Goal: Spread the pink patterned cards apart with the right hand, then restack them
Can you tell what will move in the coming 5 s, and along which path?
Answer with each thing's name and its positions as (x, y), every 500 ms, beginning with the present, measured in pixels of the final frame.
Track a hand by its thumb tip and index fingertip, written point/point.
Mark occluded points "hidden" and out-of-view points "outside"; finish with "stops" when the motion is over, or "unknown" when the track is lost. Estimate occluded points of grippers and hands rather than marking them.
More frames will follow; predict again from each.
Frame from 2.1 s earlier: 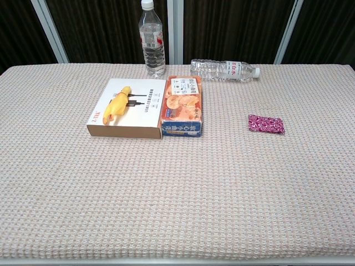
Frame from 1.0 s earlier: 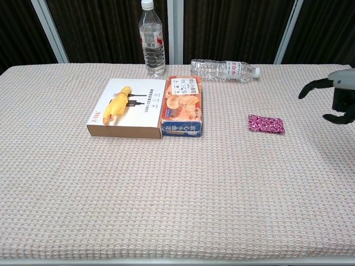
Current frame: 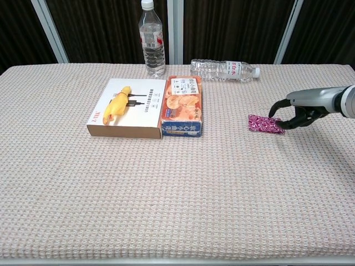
pink patterned card: (266, 124) (266, 126) (268, 130) (273, 136) (276, 141) (273, 143) stops
pink patterned card: (266, 124) (266, 125) (266, 126) (267, 126) (267, 125) (267, 125) (267, 124) (266, 125) (270, 125) (275, 126) (301, 129)
robot hand: (276, 123)/(270, 116) (273, 129)/(267, 121) (277, 134)/(270, 127) (283, 141)/(275, 133) (285, 146)/(277, 138) (280, 148)/(272, 140) (277, 147)/(268, 138) (276, 140)/(268, 131) (274, 134)/(267, 126) (275, 132)/(269, 126) (301, 135)/(293, 129)

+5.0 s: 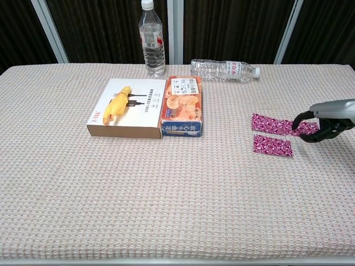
pink patterned card: (301, 129) (311, 131) stops
robot hand: (301, 135)/(293, 129) (314, 135)/(307, 129) (297, 116)/(298, 98) (285, 115)/(287, 96) (275, 125)/(281, 106) (268, 129)/(274, 110) (266, 132)/(270, 114) (266, 134)/(271, 116) (268, 135)/(271, 117) (272, 134)/(271, 116) (273, 130)/(272, 112)

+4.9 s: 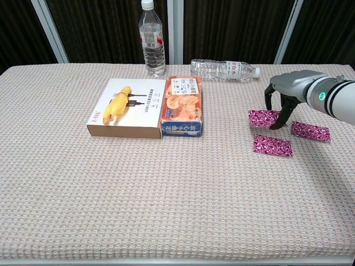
pink patterned card: (267, 119) (281, 127) (278, 140) (275, 143) (274, 143) (272, 144) stops
robot hand: (270, 128)/(269, 110) (285, 139)/(284, 119) (282, 151)/(282, 131) (278, 154)/(280, 134) (276, 154)/(276, 134) (275, 155)/(275, 135) (270, 155)/(275, 135) (271, 156)/(275, 135) (276, 150)/(281, 129) (291, 141)/(296, 121) (310, 139)/(316, 120)

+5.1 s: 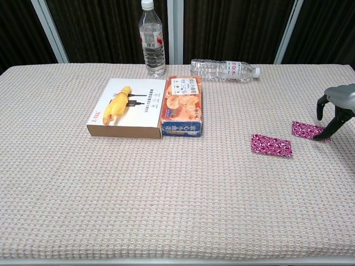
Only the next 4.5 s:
pink patterned card: (311, 131) (311, 131) (311, 132) (311, 132) (308, 129) (290, 129) (274, 142) (273, 144) stops
robot hand: (314, 139)/(320, 120) (310, 140)/(315, 121) (306, 142)/(310, 123) (308, 142)/(310, 124) (306, 140)/(306, 121) (288, 141)/(287, 120) (273, 153)/(272, 133) (271, 154)/(271, 134) (271, 141)/(277, 121) (275, 122)/(285, 103)

